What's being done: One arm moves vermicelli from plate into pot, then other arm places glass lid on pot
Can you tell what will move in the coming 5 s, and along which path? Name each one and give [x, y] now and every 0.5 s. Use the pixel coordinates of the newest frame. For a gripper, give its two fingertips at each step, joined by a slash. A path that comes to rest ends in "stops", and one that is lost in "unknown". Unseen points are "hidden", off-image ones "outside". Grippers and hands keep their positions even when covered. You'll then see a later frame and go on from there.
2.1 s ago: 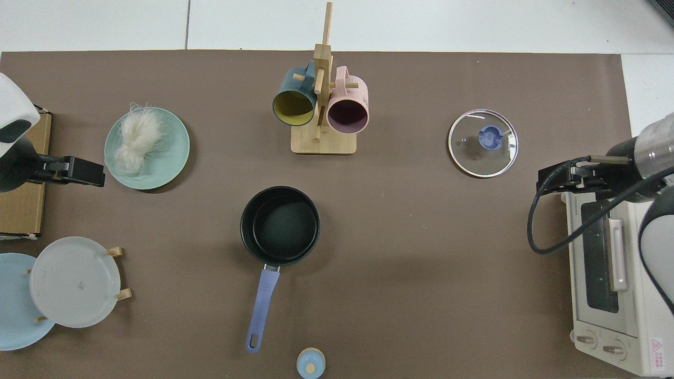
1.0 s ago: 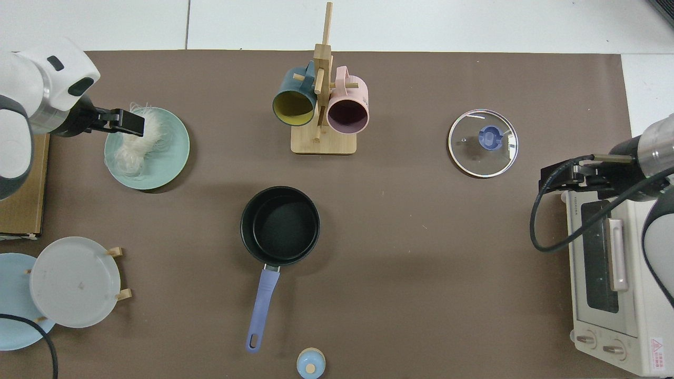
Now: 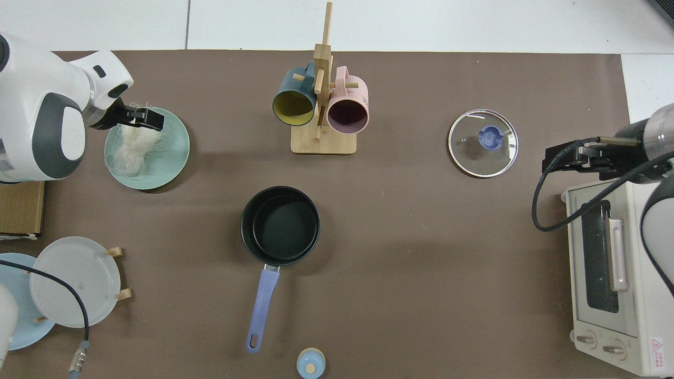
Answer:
white vermicelli bundle: [137, 140] [137, 140] [137, 140] [137, 140] [138, 140] [167, 157] [234, 197] [268, 221] [281, 230] [282, 225] [284, 223]
glass lid with blue knob: [482, 143] [482, 143] [482, 143] [482, 143] [482, 143] [482, 143] [482, 143] [485, 139] [490, 134] [560, 173] [513, 182]
robot's left gripper: [163, 129]/[124, 124] [162, 137]/[124, 133] [164, 141]/[128, 135] [153, 140]/[133, 136] [149, 133]/[130, 129] [160, 152]/[142, 147] [251, 188]/[233, 186] [287, 217]/[270, 216] [287, 218]/[270, 216] [292, 218]/[261, 216] [246, 193]/[201, 189]
robot's right gripper: [584, 154]/[534, 148] [531, 117]/[488, 113] [523, 124]/[485, 122] [517, 140]/[481, 140] [511, 143]/[476, 143] [509, 140]/[477, 141] [506, 142]/[477, 143] [504, 141]/[480, 141] [533, 134]/[506, 135] [596, 175]/[561, 176] [542, 183]/[507, 183]

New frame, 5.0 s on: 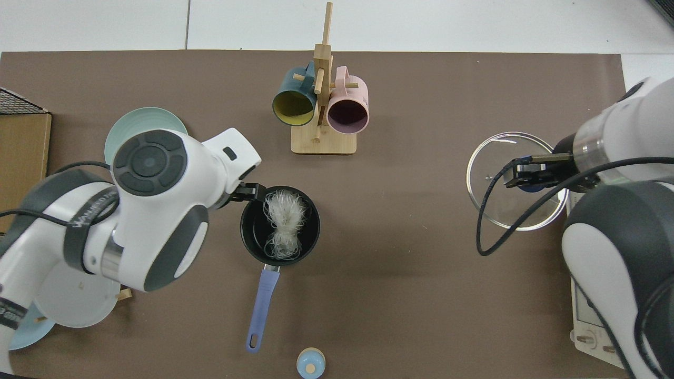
glass lid with blue knob: [517, 181] [416, 203] [361, 214] [302, 216] [281, 219] [281, 220] [282, 222] stops
robot's left gripper: [251, 195]/[205, 192] [132, 176]/[85, 166] [102, 167]/[45, 163] [100, 170]/[42, 167] stops
robot's right gripper: [546, 182]/[511, 182] [440, 207]/[405, 205] [358, 209]/[326, 210] [301, 226]/[272, 225] [289, 224]/[261, 224] [293, 225]/[265, 225] [293, 227]/[266, 227] [293, 229]/[265, 229] [293, 230]/[265, 230] [302, 232]/[258, 231] [406, 203]/[352, 195]

